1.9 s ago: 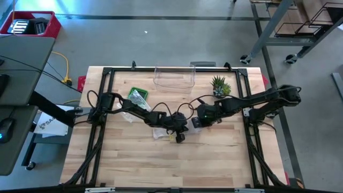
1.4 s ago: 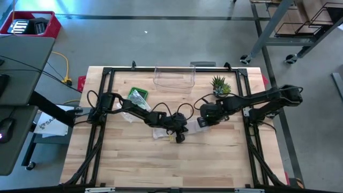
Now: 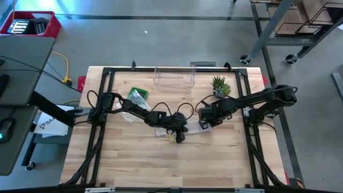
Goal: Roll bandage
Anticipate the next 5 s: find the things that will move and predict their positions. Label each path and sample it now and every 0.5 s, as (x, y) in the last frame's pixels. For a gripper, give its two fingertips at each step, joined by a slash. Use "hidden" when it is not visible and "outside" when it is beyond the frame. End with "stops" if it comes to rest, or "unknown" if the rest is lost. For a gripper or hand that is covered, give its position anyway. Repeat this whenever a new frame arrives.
robot's right gripper: (212, 124)/(212, 124) (210, 123)/(210, 123) (205, 123)/(209, 122) (195, 125)/(198, 124) (202, 120)/(206, 119) (207, 119)/(210, 118) (206, 122)/(209, 121) (205, 124)/(208, 123) (205, 123)/(206, 123) (213, 124)/(213, 124) (214, 128)/(214, 128)

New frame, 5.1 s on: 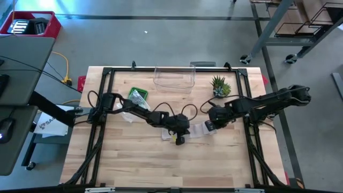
white gauze bandage: (189, 131) (188, 132) (187, 132) (184, 132) (183, 131) (183, 130) (182, 130) (181, 129) (180, 129) stops
robot's left gripper: (189, 133)/(189, 133) (188, 133)/(188, 133) (188, 133)/(188, 133) (188, 134)/(188, 134) (188, 134)/(188, 134) (185, 132)/(185, 132) (184, 132)/(184, 132) stops
robot's right gripper: (213, 128)/(213, 128) (215, 129)/(215, 129) (209, 129)/(209, 129) (200, 130)/(200, 130) (194, 130)/(198, 128) (205, 122)/(210, 119) (204, 126)/(209, 124) (203, 127)/(208, 126) (207, 126)/(207, 126) (199, 125)/(199, 125) (193, 124)/(195, 124)

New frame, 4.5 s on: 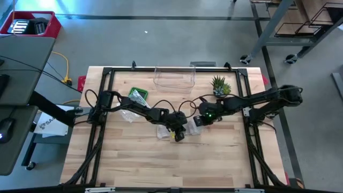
robot's left gripper: (184, 131)/(184, 131) (182, 130)/(182, 130) (177, 126)/(177, 126) (168, 126)/(168, 126) (165, 128)/(165, 128) (166, 128)/(166, 128) (166, 127)/(166, 127) (166, 127)/(166, 127) (170, 129)/(170, 129) (171, 129)/(171, 129) (173, 130)/(173, 130)
robot's right gripper: (199, 125)/(199, 125) (193, 124)/(195, 124) (191, 124)/(194, 122) (203, 124)/(207, 123) (196, 126)/(199, 125) (201, 125)/(204, 124) (199, 125)/(202, 124) (199, 127)/(200, 127) (200, 126)/(200, 126) (195, 125)/(195, 125) (195, 126)/(195, 126)

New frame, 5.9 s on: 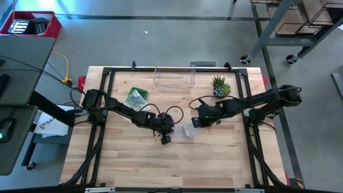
white gauze bandage: (175, 130) (173, 131) (171, 131) (169, 131) (167, 131) (163, 130) stops
robot's left gripper: (170, 132)/(170, 132) (170, 132)/(170, 132) (170, 132)/(170, 132) (170, 133)/(170, 133) (165, 130)/(165, 130) (162, 129)/(162, 129) (148, 127)/(148, 127) (140, 133)/(140, 133) (144, 133)/(145, 134) (143, 132)/(147, 132) (146, 135)/(149, 135)
robot's right gripper: (197, 126)/(197, 126) (190, 127)/(190, 127) (178, 129)/(178, 129) (177, 128)/(180, 127) (178, 129)/(183, 127) (181, 122)/(185, 120) (183, 123)/(187, 120) (184, 125)/(188, 122) stops

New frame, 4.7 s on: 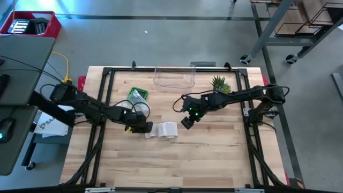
white gauze bandage: (162, 130) (163, 130) (168, 130) (173, 129) (175, 129) (176, 129) stops
robot's left gripper: (144, 133)/(149, 133) (147, 134)/(148, 134) (159, 129)/(159, 129) (167, 129)/(167, 129) (170, 132)/(170, 132) (174, 127)/(175, 127) (178, 124)/(180, 124) (160, 117)/(160, 118) (166, 113)/(166, 113) (177, 115)/(177, 115) (177, 118)/(177, 118)
robot's right gripper: (185, 125)/(188, 122) (185, 122)/(189, 119) (187, 120)/(191, 116) (197, 129)/(198, 128) (190, 135)/(190, 135) (187, 133)/(187, 133) (187, 133)/(187, 133) (192, 130)/(192, 130) (192, 132)/(192, 132) (186, 137)/(186, 137) (185, 139)/(185, 139)

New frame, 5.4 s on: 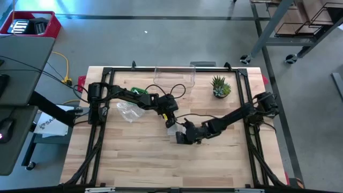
robot's left gripper: (177, 121)/(177, 121) (176, 124)/(176, 124) (175, 118)/(175, 118) (174, 114)/(174, 114) (174, 119)/(174, 119) (164, 122)/(164, 122) (162, 126)/(162, 126) (162, 132)/(162, 132) (158, 130)/(158, 130) (163, 130)/(163, 130) (165, 134)/(165, 134)
robot's right gripper: (178, 143)/(178, 143) (180, 136)/(180, 136) (182, 139)/(182, 139) (191, 131)/(191, 131) (191, 131)/(191, 131) (198, 126)/(198, 126) (180, 127)/(180, 127) (171, 128)/(171, 128) (174, 128)/(174, 128) (172, 131)/(172, 131) (174, 133)/(174, 133)

